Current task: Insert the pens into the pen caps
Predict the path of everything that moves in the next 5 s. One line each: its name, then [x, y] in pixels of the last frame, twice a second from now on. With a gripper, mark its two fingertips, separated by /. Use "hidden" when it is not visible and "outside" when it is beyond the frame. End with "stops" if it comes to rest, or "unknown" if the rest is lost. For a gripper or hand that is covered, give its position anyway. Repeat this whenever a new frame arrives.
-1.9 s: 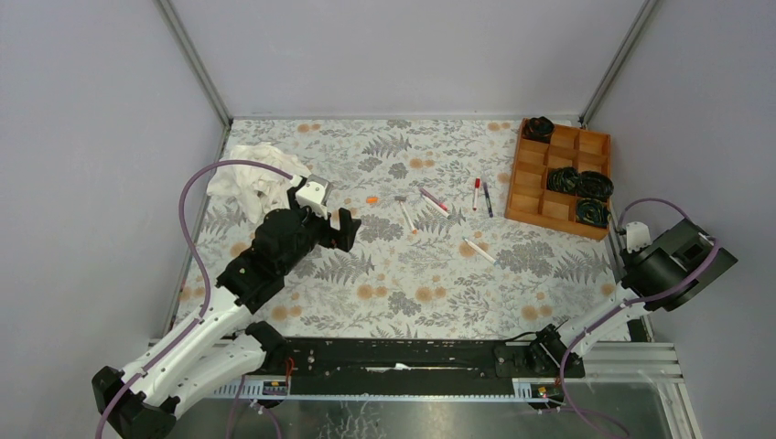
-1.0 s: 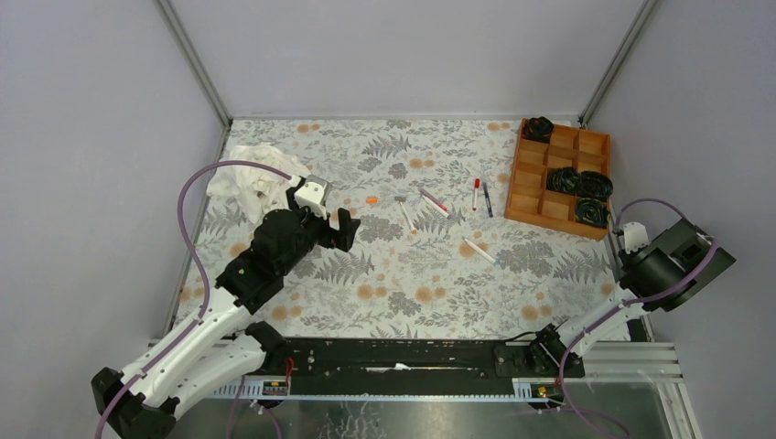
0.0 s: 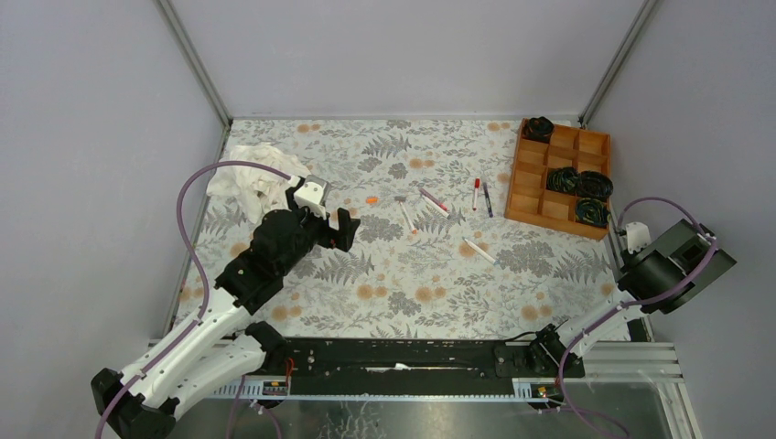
blue pen cap: hidden hidden hidden hidden [550, 268] [515, 256] hidden hidden hidden hidden [416, 251]
robot's left gripper: [327, 207]/[359, 220] [327, 206]/[359, 220] [326, 206]/[358, 220] [325, 206]/[358, 220] [325, 206]/[357, 220] [329, 209]/[360, 221] [325, 230]/[352, 233] [327, 236]/[353, 237] [347, 239]/[368, 242] [380, 253]/[384, 250] [394, 231]/[400, 229]
robot's right gripper: [632, 290]/[634, 289] [620, 284]/[622, 283] [618, 283]/[621, 282] [595, 284]/[597, 284] [546, 271]/[547, 271] [499, 256]/[500, 255] [425, 253]/[427, 250] [416, 260]/[424, 245] [453, 235]/[462, 220] [455, 236]/[463, 226] [468, 235]/[478, 226]

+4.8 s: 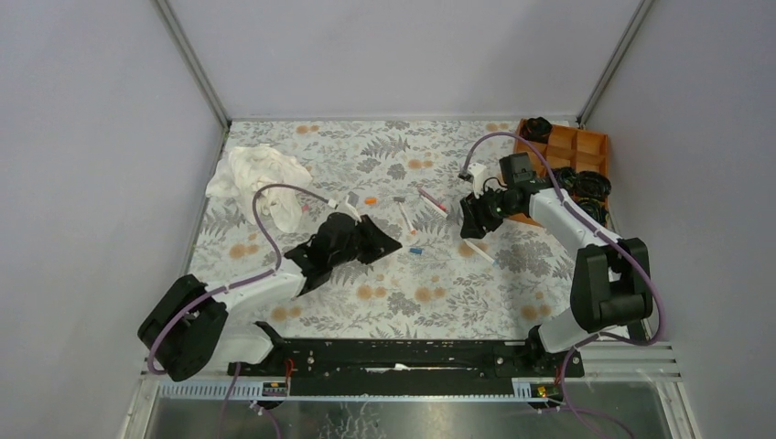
white pen with blue end: [480, 250] [480, 250] [480, 250] [472, 250] [460, 244] [452, 241] [451, 242] [453, 239] [456, 236] [456, 233] [461, 226]
robot's left gripper: [398, 245]/[401, 243] [359, 211]/[382, 212] [361, 233]/[381, 235] [387, 249]/[399, 243] [424, 244]/[435, 235] [436, 237]/[445, 228] [449, 228]/[450, 228] [453, 228]/[453, 228] [454, 217]/[454, 217] [450, 219]/[454, 218] [400, 215]/[418, 208]
robot's right gripper: [462, 235]/[471, 227] [475, 251]/[484, 242] [484, 256]/[485, 254] [480, 256]/[480, 256] [464, 248]/[464, 248] [454, 246]/[454, 246] [452, 248]/[452, 248] [446, 253]/[450, 249] [445, 245]/[445, 244] [446, 245]/[446, 245] [459, 241]/[460, 239]

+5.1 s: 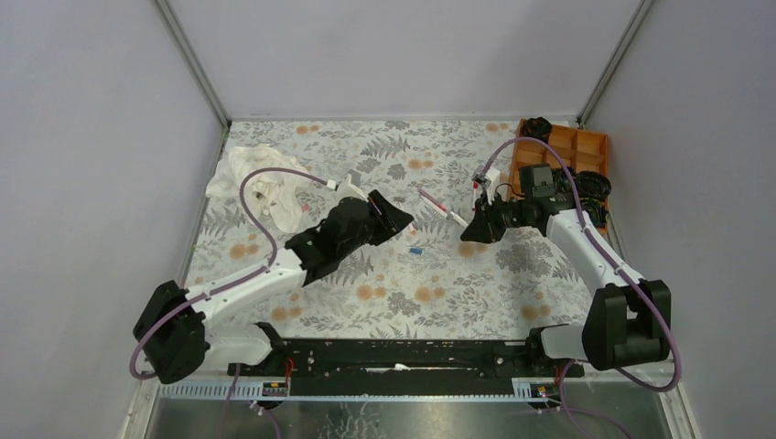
white pen with blue end: [464, 224] [470, 220] [470, 221] [470, 219] [472, 218] [473, 218] [474, 218] [475, 217] [474, 218] [465, 228] [449, 248]
blue pen cap: [416, 251] [416, 251] hidden [416, 251] [416, 251] [415, 252] [411, 255] [395, 259] [385, 262] [384, 263] [391, 262]
robot's left gripper: [401, 224]/[412, 217] [406, 256]/[417, 244] [410, 260]/[421, 249] [411, 256]/[421, 245] [404, 254]/[414, 243] [408, 255]/[414, 248] [406, 252]/[407, 251] [387, 256]/[389, 255] [380, 260]/[385, 260] [382, 263]/[383, 263] [390, 258]/[390, 258]
robot's right gripper: [462, 237]/[463, 235] [467, 231]/[469, 230] [467, 231]/[469, 229] [468, 231]/[469, 229] [470, 230]/[471, 228] [471, 230]/[472, 228] [471, 230]/[472, 228] [471, 230]/[473, 228] [471, 231]/[472, 229] [465, 237]/[466, 235] [439, 267]/[440, 266]

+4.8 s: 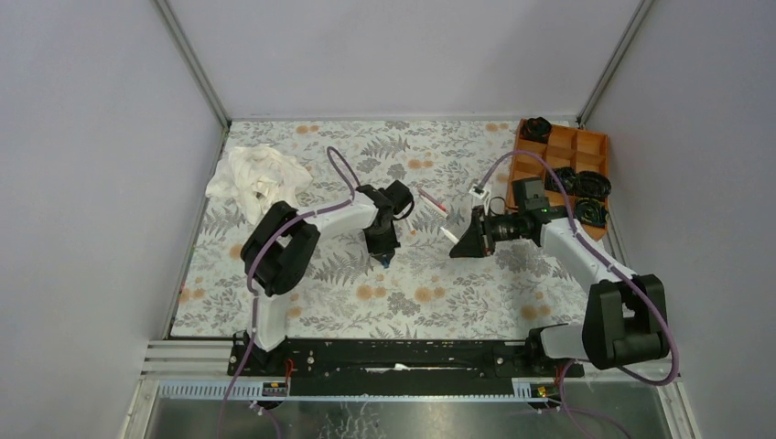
white pen with blue end: [455, 239] [436, 267] [431, 281] [428, 277] stops
blue pen cap: [386, 263] [404, 259] [409, 257] stops
robot's left gripper: [386, 261]/[386, 261] [405, 255]/[405, 255] [409, 255]/[409, 255] stops
robot's right gripper: [450, 254]/[450, 253] [428, 286]/[429, 286] [424, 293]/[426, 293] [419, 287]/[421, 287] stops

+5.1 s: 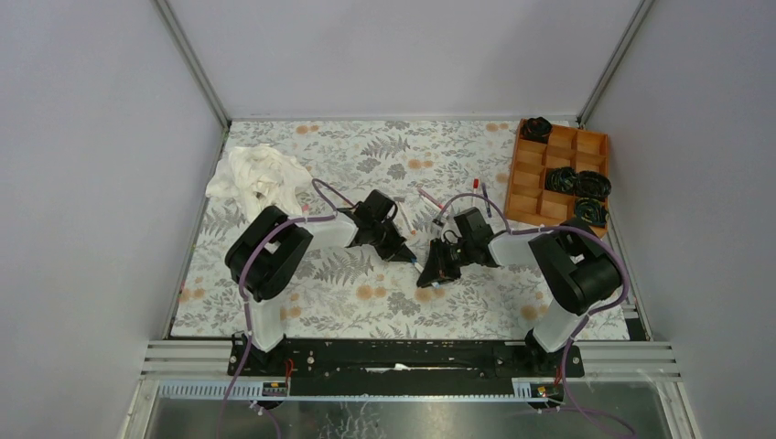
white pen with blue end: [424, 274] [424, 274] [423, 274] [423, 274] [422, 274] [421, 272] [420, 271] [420, 267] [423, 254] [427, 232] [432, 199]
blue pen cap: [412, 261] [412, 262] [411, 263] [411, 263] [410, 263] [408, 262] [407, 259] [406, 254] [408, 239] [412, 214] [418, 175]
robot's left gripper: [414, 258]/[414, 258] [414, 258]/[414, 258] [413, 259]/[413, 259] [411, 260]/[413, 259] [411, 264]/[414, 261] [408, 264]/[413, 259] [399, 267]/[407, 260] [396, 253]/[407, 244] [375, 225]/[391, 217] [368, 207]/[384, 203] [384, 180]/[395, 183]
robot's right gripper: [418, 284]/[420, 285] [419, 284]/[421, 284] [418, 284]/[420, 284] [419, 285]/[421, 285] [418, 284]/[420, 284] [417, 282]/[418, 282] [415, 279]/[416, 279] [414, 277]/[416, 277] [417, 271]/[419, 270] [419, 242]/[420, 240] [421, 204]/[421, 202]

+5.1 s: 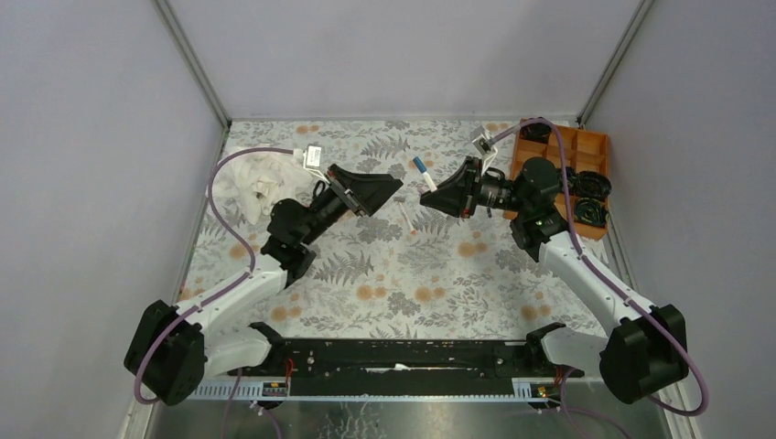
white pen with blue end: [434, 189] [434, 189] [435, 190] [435, 190] [436, 189] [438, 189] [440, 192] [443, 196] [447, 204] [449, 213] [451, 221]
blue pen cap: [420, 164] [421, 164] [422, 166] [422, 166] [422, 166] [425, 167] [428, 171] [435, 175] hidden hidden hidden
robot's left gripper: [392, 175]/[401, 178] [415, 158]/[420, 165] [424, 156]/[427, 159] [430, 153]/[430, 153] [427, 153]/[427, 153] [428, 155]/[428, 155] [434, 162]/[434, 162] [440, 164]/[440, 164] [449, 179]/[449, 179] [453, 190]/[453, 190] [454, 195]/[454, 195]
robot's right gripper: [420, 199]/[421, 197] [421, 199]/[421, 197] [421, 201]/[421, 199] [422, 202]/[422, 200] [423, 198]/[423, 196] [426, 198]/[428, 196] [429, 202]/[430, 201] [430, 205]/[431, 204] [434, 220]/[436, 219] [437, 228]/[438, 227] [439, 232]/[440, 231]

